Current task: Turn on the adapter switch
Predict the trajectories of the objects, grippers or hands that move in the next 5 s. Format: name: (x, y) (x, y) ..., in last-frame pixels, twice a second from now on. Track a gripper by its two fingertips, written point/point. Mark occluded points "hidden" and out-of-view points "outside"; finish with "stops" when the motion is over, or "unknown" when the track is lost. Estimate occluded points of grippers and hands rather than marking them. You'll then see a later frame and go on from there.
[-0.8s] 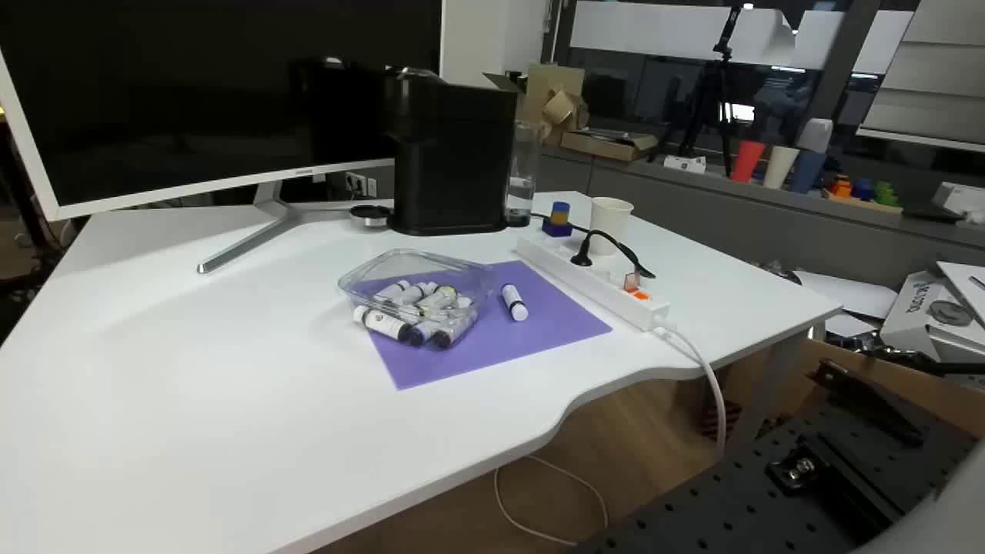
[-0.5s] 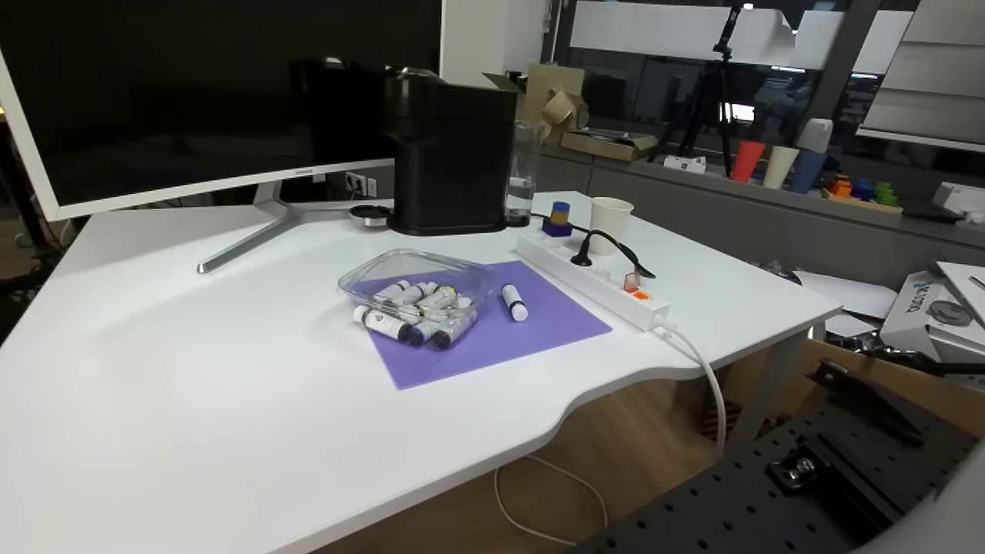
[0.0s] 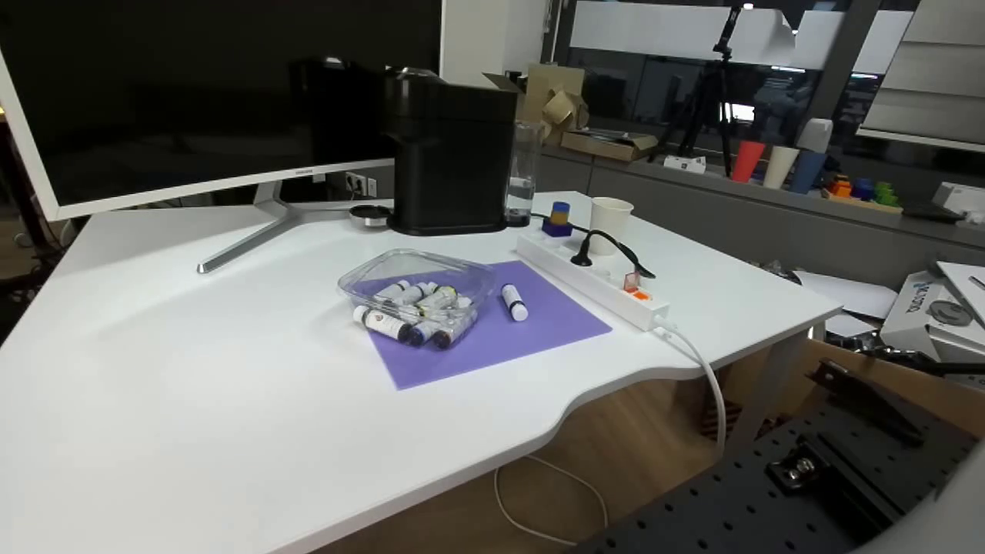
gripper: outside outside (742, 73)/(705, 53) (709, 143)/(680, 143) (710, 143)/(680, 144) (720, 196)/(686, 200) (687, 243)/(669, 246) (651, 264)/(650, 264) (647, 270)/(647, 270) (643, 278)/(643, 279) (645, 285)/(644, 285)

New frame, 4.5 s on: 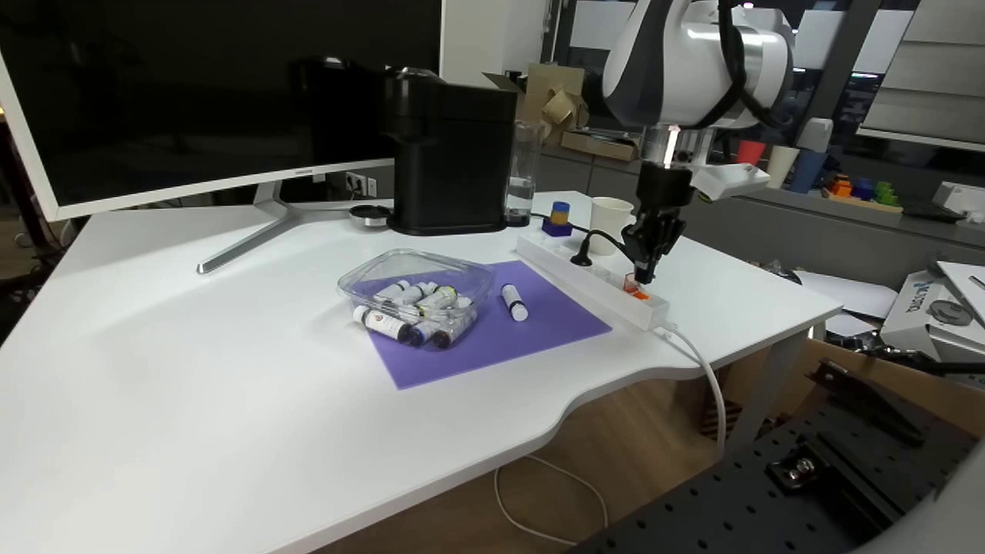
gripper: (643, 279)/(643, 279) (645, 286)/(645, 286) (638, 287)/(638, 287) (625, 287)/(625, 287) (629, 296)/(629, 296) (640, 295)/(640, 295) (639, 294)/(639, 295) (640, 296)/(640, 296) (649, 299)/(648, 299) stops

